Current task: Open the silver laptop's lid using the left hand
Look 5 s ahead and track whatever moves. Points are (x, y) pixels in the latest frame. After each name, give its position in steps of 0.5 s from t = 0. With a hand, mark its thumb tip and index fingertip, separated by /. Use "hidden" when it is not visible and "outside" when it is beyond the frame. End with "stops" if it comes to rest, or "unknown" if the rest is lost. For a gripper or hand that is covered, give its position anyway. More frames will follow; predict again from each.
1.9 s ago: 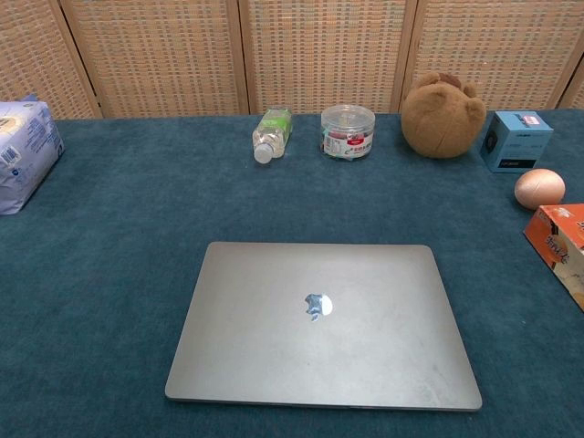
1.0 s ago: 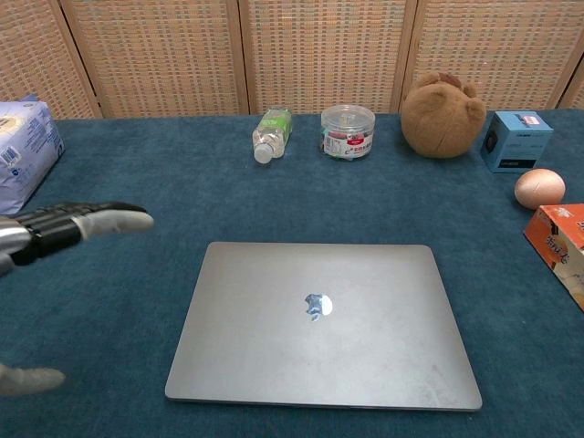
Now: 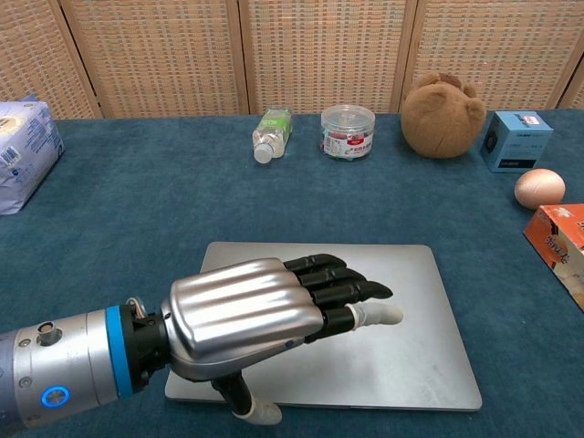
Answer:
silver laptop: (321, 327) (321, 327) (321, 327) (322, 325) (325, 314) (330, 295) (331, 265) (323, 247) (316, 243) (314, 242) (312, 240)
left robot hand: (278, 416)/(401, 316) (305, 426)/(427, 337) (321, 419)/(439, 330) (329, 414)/(444, 323) (339, 392)/(440, 317) (347, 345)/(436, 277) (344, 272)/(417, 198) (326, 231)/(382, 157) (315, 220)/(367, 147) (313, 209)/(366, 136) (310, 198)/(362, 125)
right robot hand: outside outside outside outside outside outside outside outside outside (560, 253)/(485, 222) (513, 270)/(442, 267)

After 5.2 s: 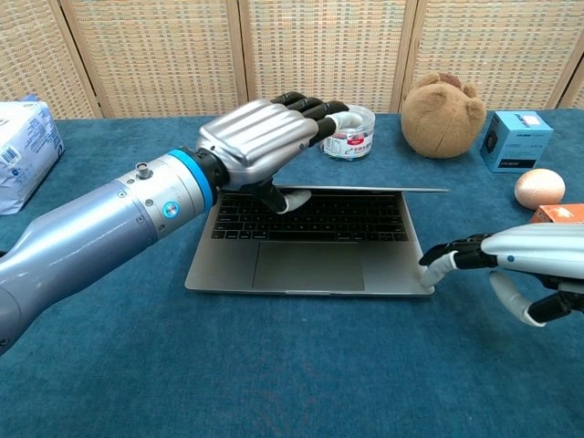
silver laptop: (311, 240) (309, 238) (309, 227) (313, 209) (316, 194) (319, 183) (322, 177) stops
left robot hand: (309, 193)/(360, 120) (308, 190)/(361, 116) (308, 171)/(360, 98) (314, 143)/(362, 68) (320, 112)/(364, 37) (323, 88)/(362, 13) (328, 72)/(362, 3) (331, 61)/(365, 0) (333, 51)/(368, 0) (336, 27)/(372, 0) outside
right robot hand: (494, 276)/(424, 285) (466, 295)/(405, 304) (463, 293)/(402, 303) (457, 295)/(397, 306) (451, 298)/(391, 309) (443, 299)/(384, 312) (437, 298)/(379, 311) (433, 297)/(376, 311) (432, 297)/(374, 311) (433, 296)/(375, 309) (454, 210)/(373, 219)

